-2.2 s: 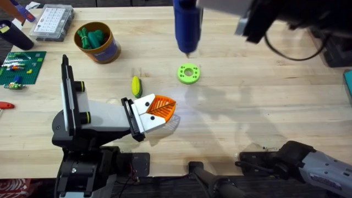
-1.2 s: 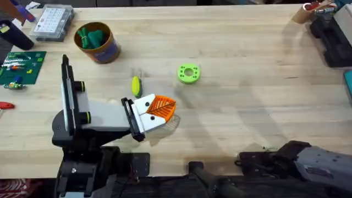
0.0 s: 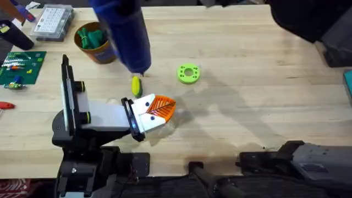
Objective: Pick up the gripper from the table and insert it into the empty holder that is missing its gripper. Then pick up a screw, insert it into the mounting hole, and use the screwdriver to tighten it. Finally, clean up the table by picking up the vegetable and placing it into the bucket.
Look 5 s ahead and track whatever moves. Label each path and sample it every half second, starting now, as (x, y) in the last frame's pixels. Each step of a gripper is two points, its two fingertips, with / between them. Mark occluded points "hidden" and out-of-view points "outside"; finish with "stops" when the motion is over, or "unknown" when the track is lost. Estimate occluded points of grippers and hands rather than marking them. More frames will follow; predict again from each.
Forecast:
blue electric screwdriver: (121, 26) (118, 29) (117, 29) (114, 33) (114, 36) (109, 38) (112, 42) (115, 45) stops
right gripper: outside outside outside (97, 33)/(100, 6) (103, 44)/(105, 17) (102, 55)/(102, 28) (107, 61)/(106, 36) (112, 66)/(110, 41) (111, 68)/(109, 43) (111, 66)/(109, 42) (111, 64)/(109, 40)

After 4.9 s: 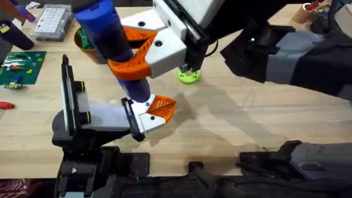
blue electric screwdriver: (113, 46) (115, 44) (118, 47) (116, 50) (115, 53) (115, 54) (116, 54) (117, 54) (117, 52) (115, 51) (114, 49)
right gripper: (110, 65)/(108, 41) (113, 63)/(111, 38) (115, 66)/(113, 42) (115, 69)/(112, 45) (114, 73)/(111, 49) (115, 74)/(112, 50) (115, 74)/(113, 50) (116, 74)/(114, 50) (116, 73)/(113, 48) (116, 72)/(113, 47) (115, 71)/(112, 45)

